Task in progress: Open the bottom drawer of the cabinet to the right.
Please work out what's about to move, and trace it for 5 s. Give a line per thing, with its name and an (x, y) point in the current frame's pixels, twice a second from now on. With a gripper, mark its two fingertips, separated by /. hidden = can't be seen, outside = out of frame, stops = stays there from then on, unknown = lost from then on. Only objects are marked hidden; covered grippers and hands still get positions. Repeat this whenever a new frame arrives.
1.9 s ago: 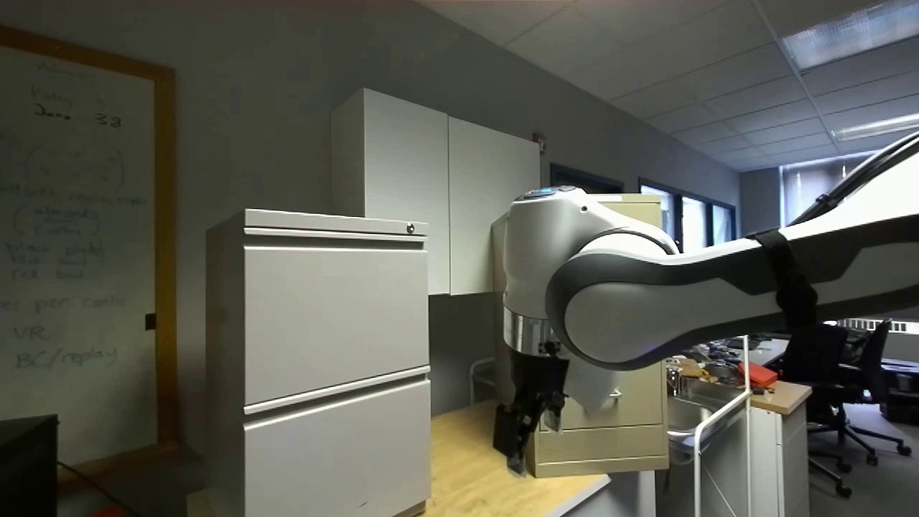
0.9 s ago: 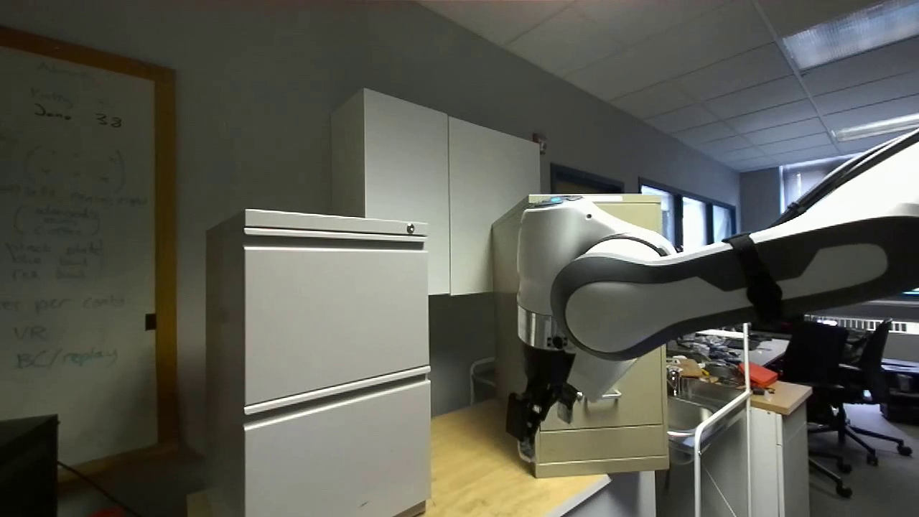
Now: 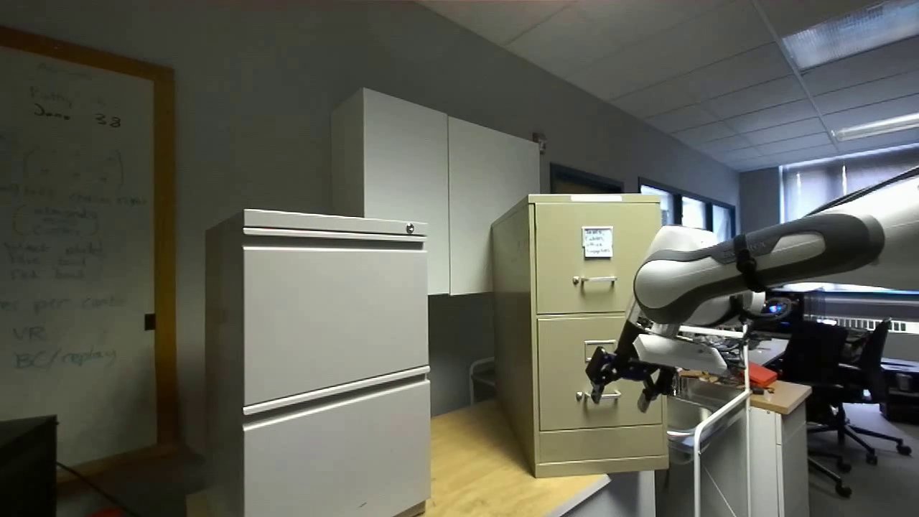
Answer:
gripper: (639, 408)/(596, 402) (676, 422)/(632, 400) (693, 438)/(655, 403) (652, 424)/(630, 383) (620, 398)/(605, 360) (622, 405)/(605, 369) (622, 412)/(603, 376) (651, 425)/(632, 389) (650, 406)/(634, 372) (630, 392)/(615, 360) (623, 406)/(605, 376)

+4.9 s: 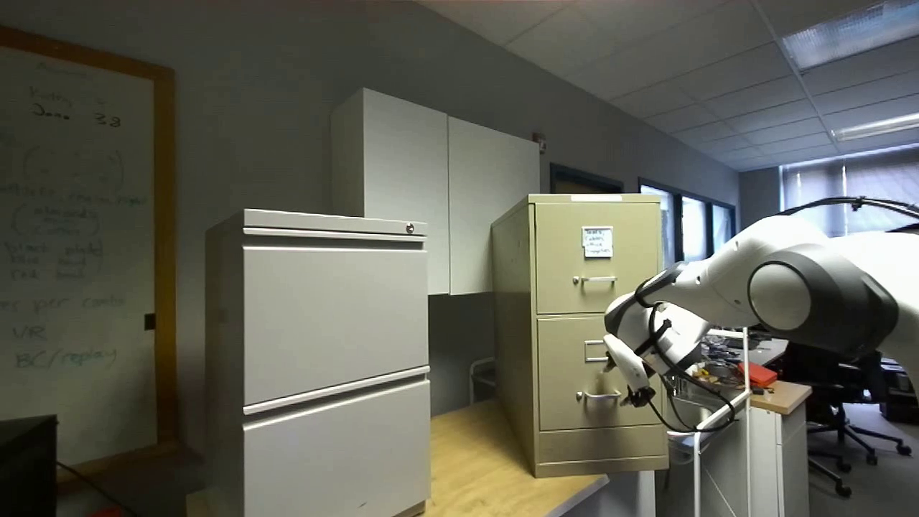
gripper: (623, 403)/(605, 373) (633, 422)/(611, 395) (628, 422)/(604, 398) (616, 416)/(599, 401) (611, 412)/(600, 401) (604, 412)/(592, 400) (601, 414)/(589, 401) (602, 413)/(590, 400) (602, 412)/(589, 400) (603, 410)/(590, 398) (595, 408)/(581, 397)

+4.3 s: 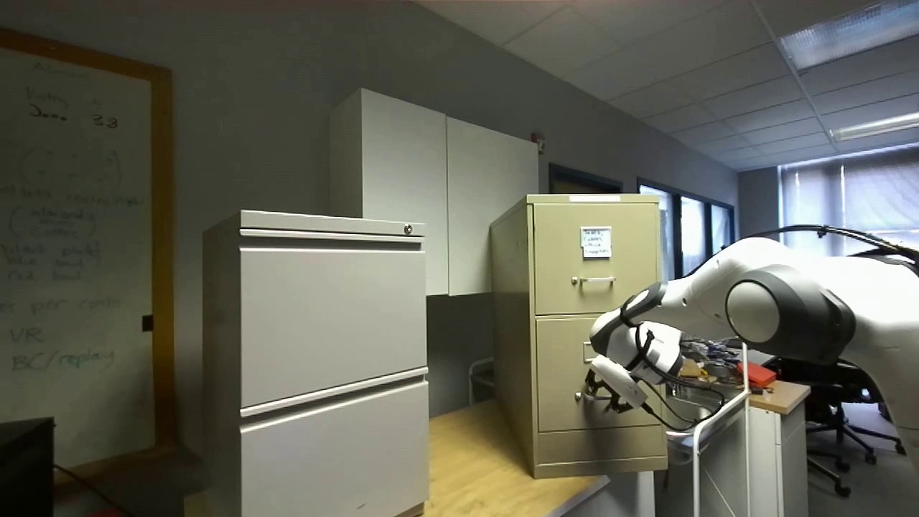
gripper: (603, 412)/(590, 400) (605, 406)/(591, 395) (557, 426)/(542, 416) (552, 459)/(525, 446) (560, 470)/(527, 453) (571, 451)/(546, 422) (621, 440)/(600, 408) (634, 415)/(618, 382) (620, 408)/(605, 378) (607, 429)/(593, 399) (605, 416)/(596, 402)

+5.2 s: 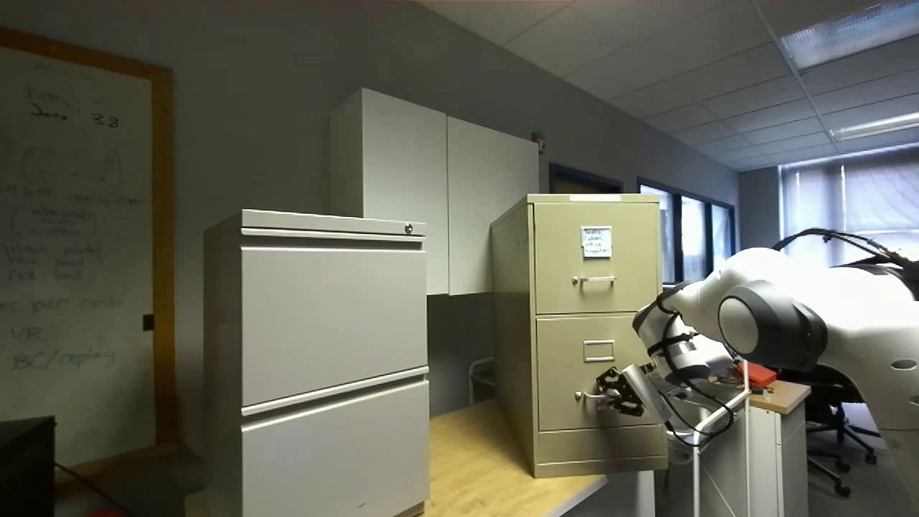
beige filing cabinet drawer: (599, 372) (599, 372) (599, 372) (599, 372) (599, 372) (599, 372) (599, 372) (606, 379) (616, 388) (626, 397) (634, 404)
gripper: (601, 408)/(596, 401) (592, 404)/(590, 402) (588, 404)/(587, 402) (589, 403)/(587, 402) (589, 402)/(588, 401) (589, 402)/(587, 400) (588, 402)/(587, 400) (594, 406)/(592, 404) (604, 418)/(603, 416) (622, 440)/(621, 437) (638, 455)/(637, 452)

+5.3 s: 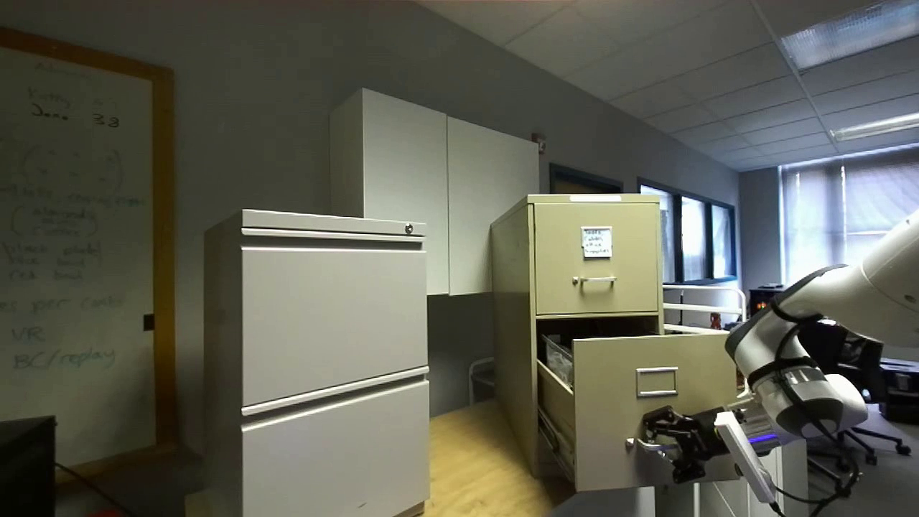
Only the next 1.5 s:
gripper: (641, 457)/(640, 454) (656, 473)/(643, 454) (680, 488)/(650, 455) (685, 482)/(652, 448)

